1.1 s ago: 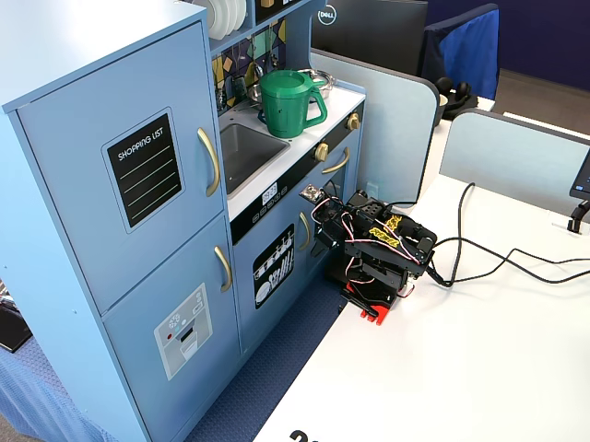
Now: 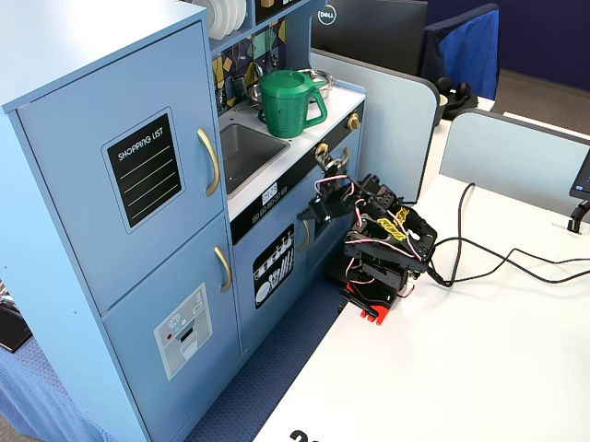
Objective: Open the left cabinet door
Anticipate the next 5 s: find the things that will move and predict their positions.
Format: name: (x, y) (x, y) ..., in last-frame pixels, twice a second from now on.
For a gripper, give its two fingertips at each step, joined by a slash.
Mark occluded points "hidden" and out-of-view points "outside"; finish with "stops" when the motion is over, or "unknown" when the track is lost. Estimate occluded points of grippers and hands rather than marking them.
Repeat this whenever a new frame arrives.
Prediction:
blue cabinet door with shopping list: (134, 161) (134, 161) (134, 161) (134, 161) (145, 167) (153, 171) (152, 170) (152, 170) (158, 178) (168, 191) (170, 196)
black robot gripper: (297, 215)/(300, 219) (261, 165)/(258, 176) (232, 167)/(230, 194) (215, 164)/(214, 192) (213, 179)/(216, 209) (223, 196)/(227, 227) (254, 173)/(254, 202) (257, 163)/(254, 188) (243, 193)/(245, 219) (247, 211)/(251, 236) (249, 192)/(251, 213)

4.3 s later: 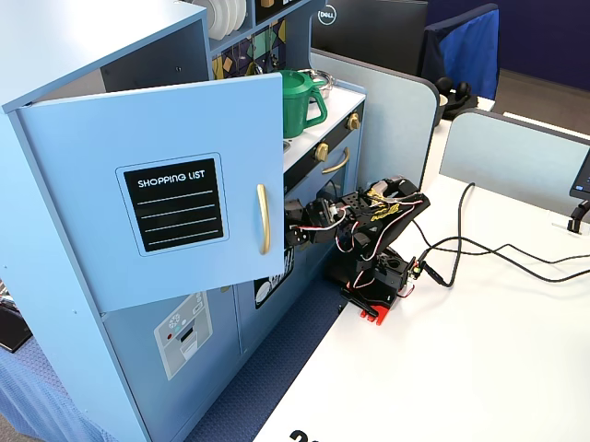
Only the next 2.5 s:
blue cabinet door with shopping list: (168, 189) (169, 194) (171, 199) stops
black robot gripper: (246, 219)/(251, 245) (248, 200)/(251, 222) (250, 181)/(251, 200) (299, 215)/(303, 228) (314, 246)/(316, 250) (310, 245)/(312, 249)

